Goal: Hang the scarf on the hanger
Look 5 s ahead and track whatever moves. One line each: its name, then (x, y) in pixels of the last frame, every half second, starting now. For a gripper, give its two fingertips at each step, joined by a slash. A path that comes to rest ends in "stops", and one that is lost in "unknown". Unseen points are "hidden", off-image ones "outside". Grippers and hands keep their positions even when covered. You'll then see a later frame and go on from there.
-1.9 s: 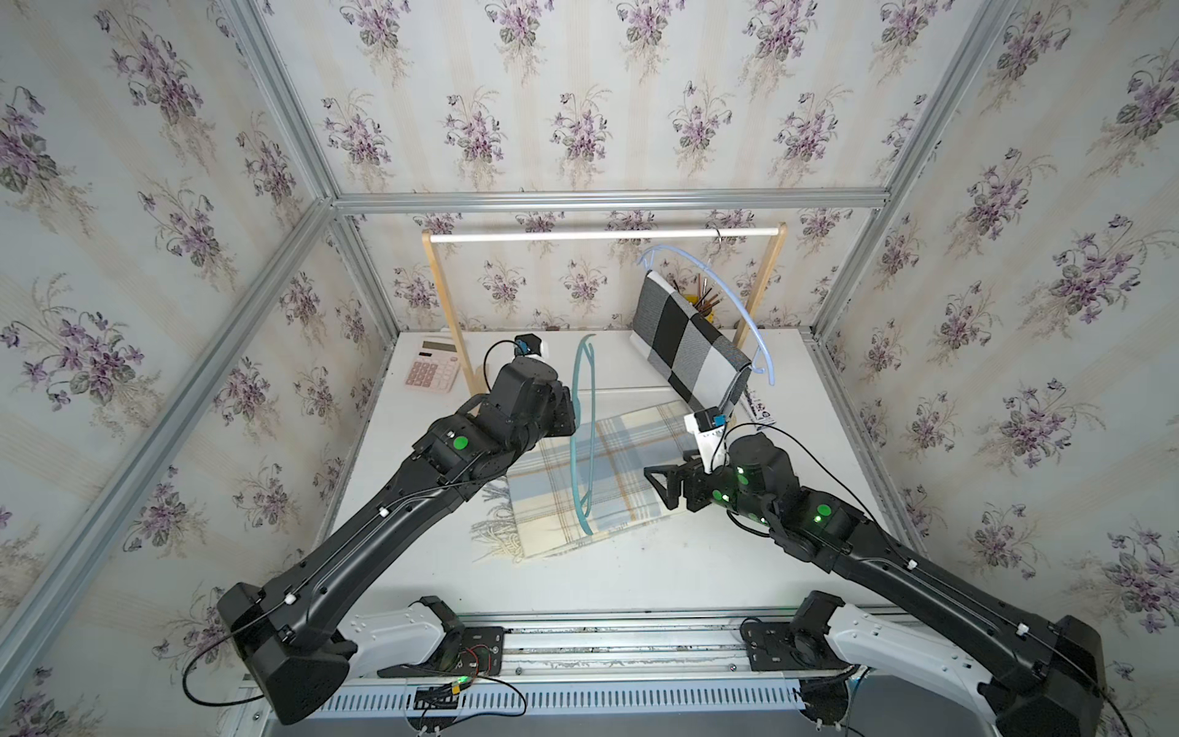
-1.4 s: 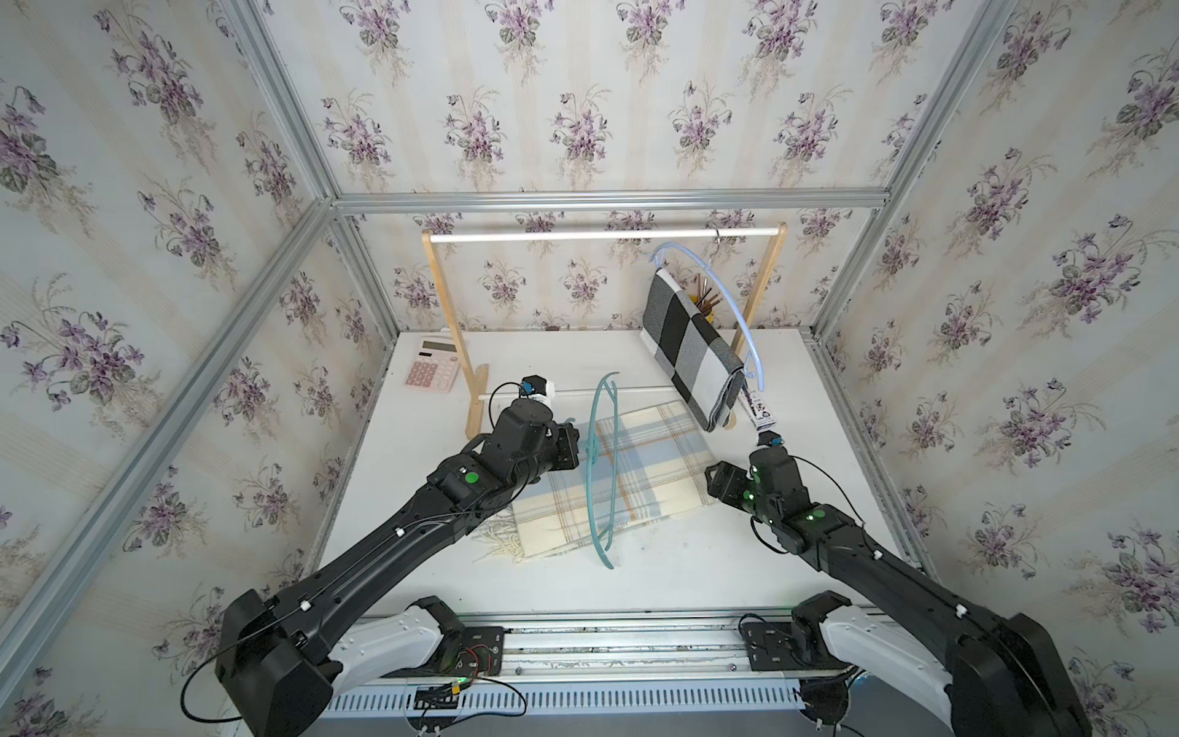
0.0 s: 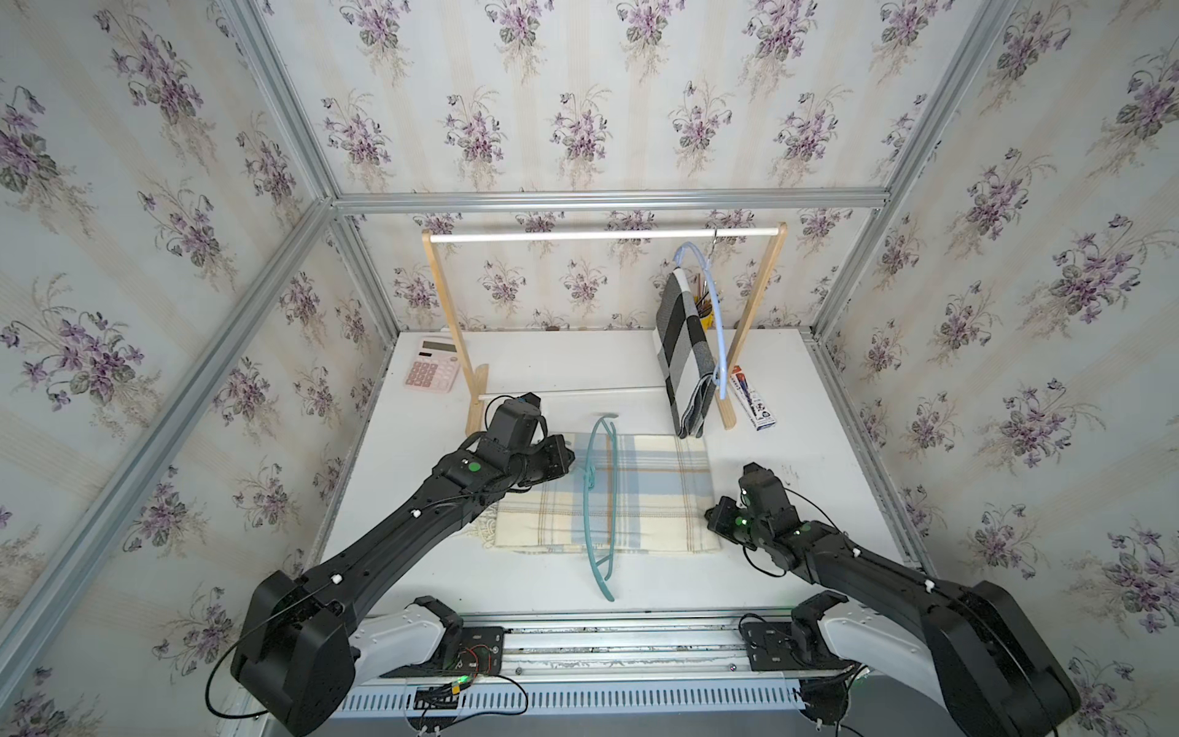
cream and blue plaid scarf: (597, 492) (593, 498) (590, 500) (574, 500) (560, 500) (551, 496) stops
robot's left gripper: (571, 457)/(574, 456) (572, 461)/(574, 460) (570, 453)/(573, 452) (567, 459)/(569, 459) (562, 462)/(565, 461) (571, 457)/(573, 456) (572, 444)/(575, 443) (567, 446)/(570, 445) (566, 448)/(569, 447) (579, 440)/(582, 440) (599, 438)/(602, 437)
robot's right gripper: (706, 516)/(708, 517) (702, 498)/(722, 512) (701, 500)/(702, 500) (627, 496)/(629, 496) (600, 481)/(601, 482) (583, 462)/(584, 464) (568, 469)/(579, 480) (585, 475)/(601, 488) (587, 466)/(605, 476) (627, 480)/(650, 481) (621, 521)/(648, 511)

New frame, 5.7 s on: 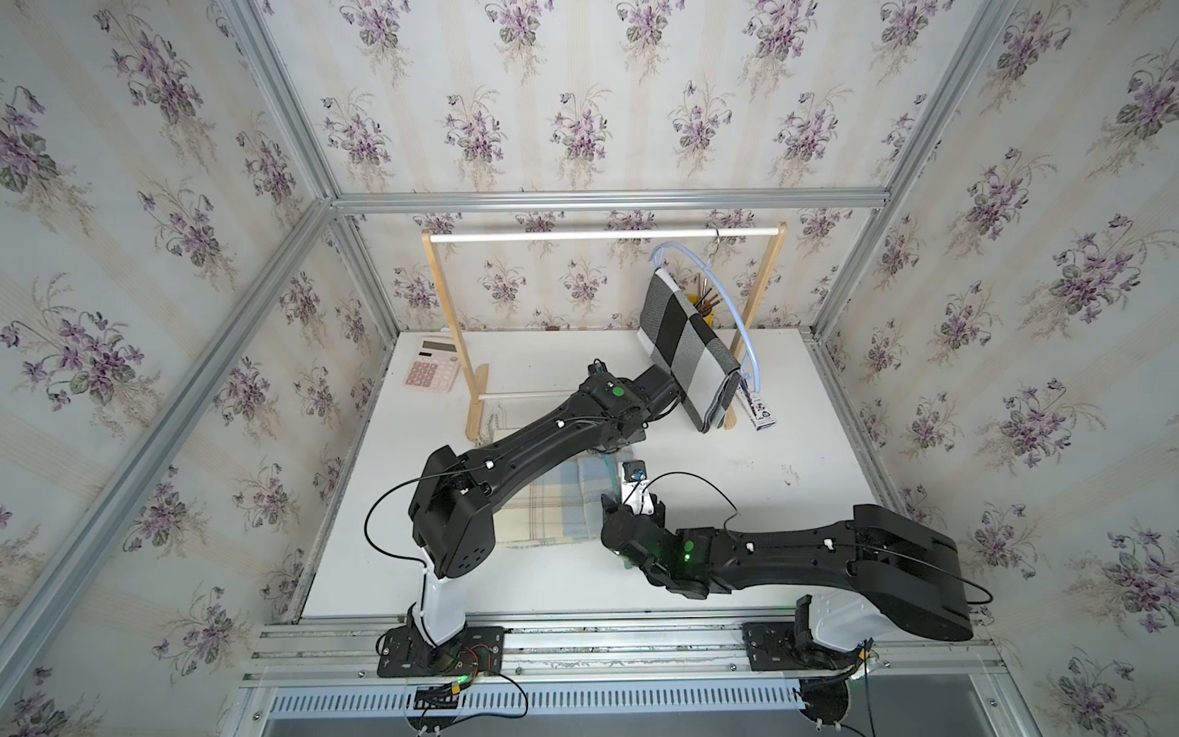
cream and blue plaid scarf: (547, 492) (547, 492) (547, 492) (547, 492) (547, 492) (547, 492) (555, 482) (553, 476) (548, 472) (549, 466) (567, 448)
teal plastic hanger: (613, 488) (616, 487) (620, 485) (621, 482) (618, 478) (617, 477) (633, 457) (625, 444) (610, 435) (604, 422) (623, 397)
robot's left gripper: (605, 433)/(608, 433) (607, 434)/(610, 433) (603, 433)/(619, 429) (525, 464)/(565, 452) (572, 470)/(594, 460) (589, 475)/(592, 473) (577, 455)/(579, 454) (554, 456)/(555, 456) (554, 445)/(556, 444) (553, 425)/(554, 424) (537, 459)/(539, 458)
robot's right gripper: (603, 497)/(629, 492) (607, 490)/(621, 487) (616, 487)/(622, 486) (621, 490)/(627, 489) (620, 491)/(625, 490) (620, 490)/(625, 490) (645, 468)/(650, 468) (645, 453)/(649, 452) (619, 445)/(623, 444) (627, 441)/(631, 440) (645, 413)/(649, 412)

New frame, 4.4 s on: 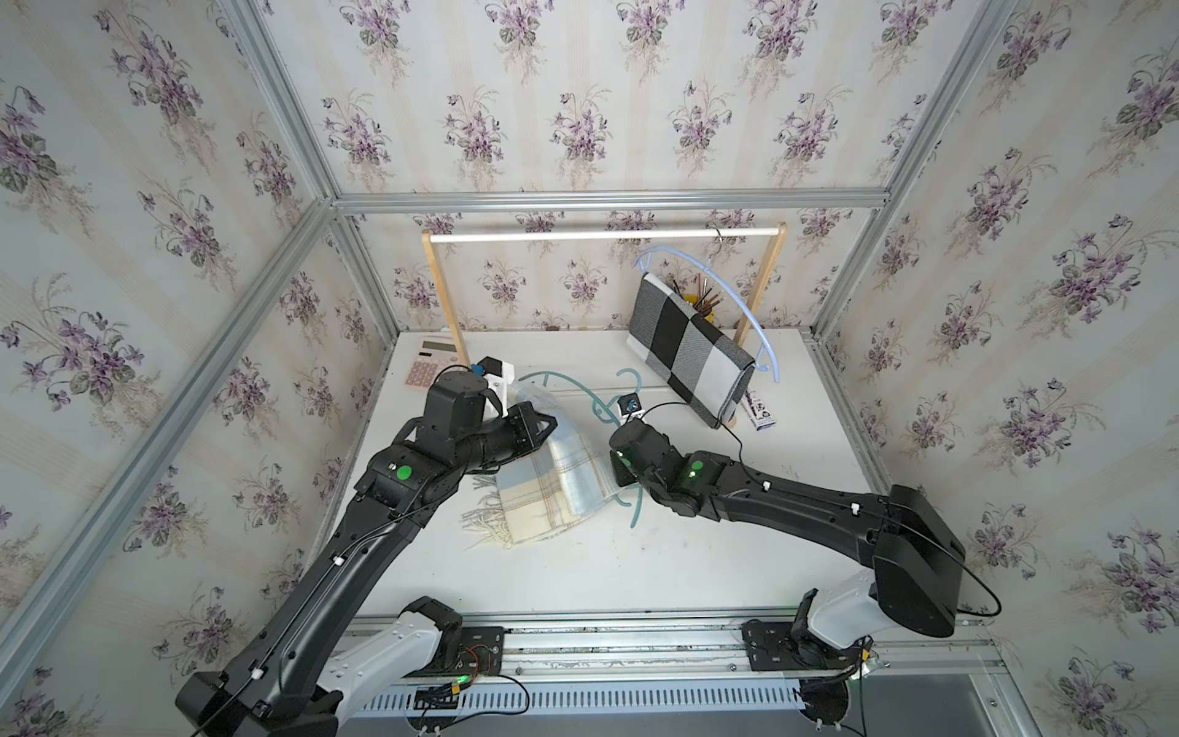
cream and blue plaid scarf: (545, 470) (566, 451) (575, 435) (583, 432) (608, 422) (626, 414) (633, 414) (632, 423) (627, 437) stops
teal plastic hanger: (601, 427) (619, 402) (639, 378) (650, 374) (664, 363) (672, 356) (674, 358) (665, 368) (649, 381) (643, 390) (643, 394)
robot's left gripper: (554, 422)/(556, 422) (539, 452)/(541, 452) (529, 460)/(531, 459) (531, 464)/(532, 463) (563, 458)/(564, 457) (586, 449)/(593, 443) (557, 455)/(580, 442) (549, 421)/(570, 407) (566, 376)/(587, 353) (577, 360)/(598, 337) (606, 353)/(614, 344)
robot's right gripper: (624, 443)/(628, 442) (640, 420)/(645, 419) (665, 395)/(670, 393) (676, 387)/(681, 386) (690, 379)/(695, 377) (694, 373)/(699, 372) (701, 371)/(706, 369) (682, 391)/(687, 388) (674, 394)/(679, 390) stops

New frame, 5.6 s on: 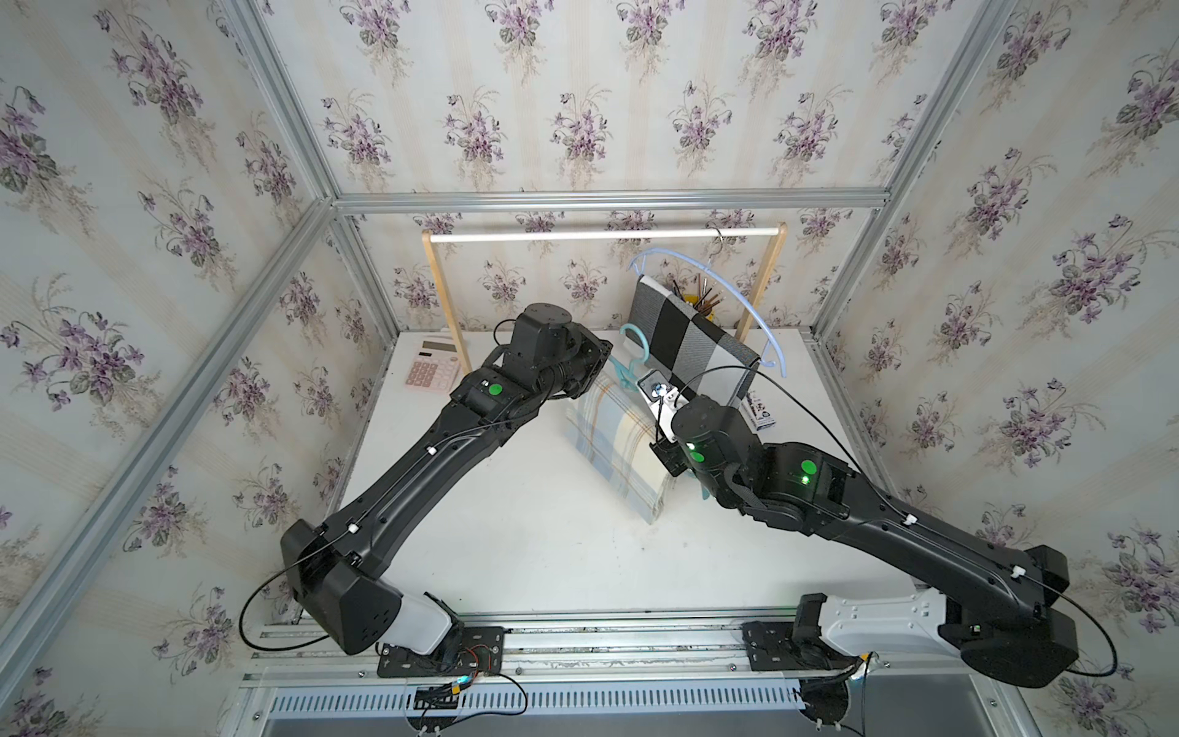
cream and blue plaid scarf: (621, 442) (610, 444) (605, 443) (609, 430) (632, 367) (614, 345) (598, 336) stops
teal plastic hanger: (643, 400) (634, 418) (629, 424) (630, 406) (639, 328) (627, 314) (610, 307) (599, 304) stops
robot's left gripper: (609, 349)/(611, 346) (607, 361)/(609, 358) (607, 360)/(609, 357) (603, 357)/(605, 354) (502, 395)/(535, 361) (455, 444)/(495, 415) (453, 450)/(494, 421) (456, 455)/(496, 427) (454, 460)/(496, 433) (444, 461)/(492, 443) (441, 422)/(489, 418)
robot's right gripper: (658, 409)/(665, 404) (643, 463)/(669, 444) (635, 485)/(655, 472) (646, 472)/(651, 469) (648, 400)/(654, 398) (629, 366)/(635, 364) (612, 348)/(618, 347) (595, 346)/(600, 346) (588, 358)/(634, 354) (686, 444)/(735, 442) (761, 438)/(811, 448)

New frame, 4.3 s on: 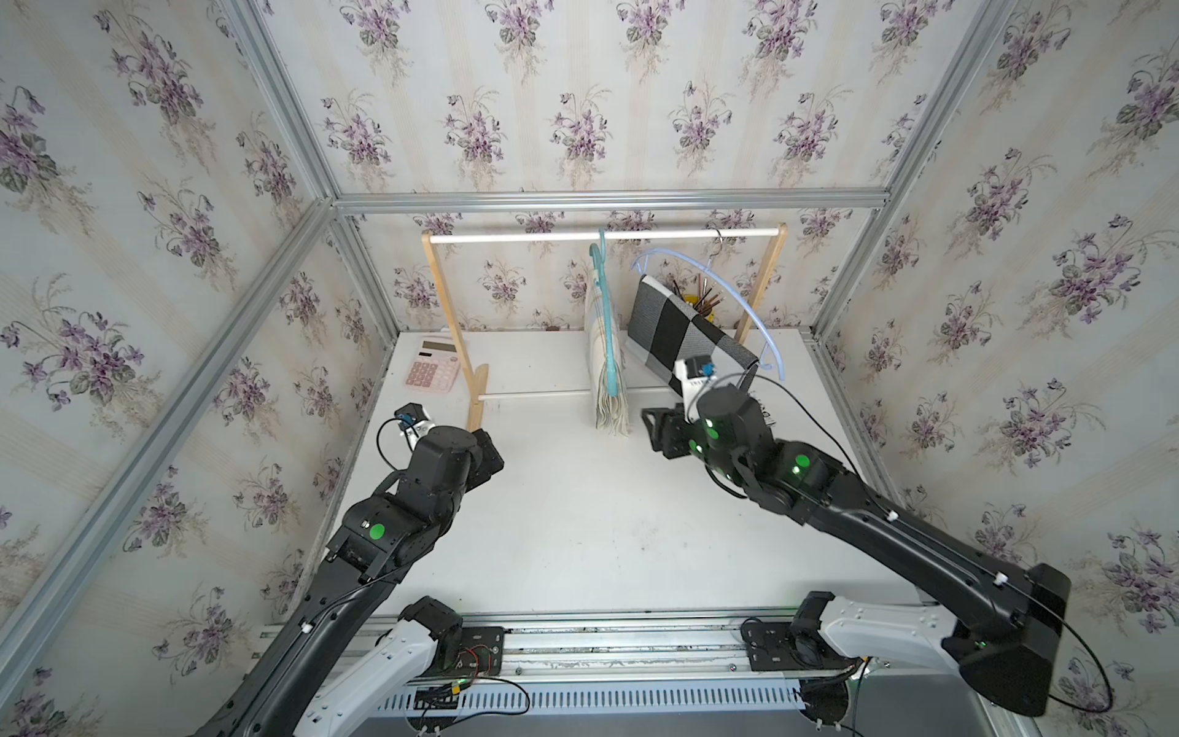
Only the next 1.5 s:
robot's left gripper: (441, 462)/(488, 436) (444, 437)/(492, 429) (435, 438)/(481, 435) (434, 430)/(479, 425)
robot's right gripper: (643, 412)/(675, 406) (738, 436)/(788, 443) (756, 444)/(805, 452) (761, 416)/(809, 425)

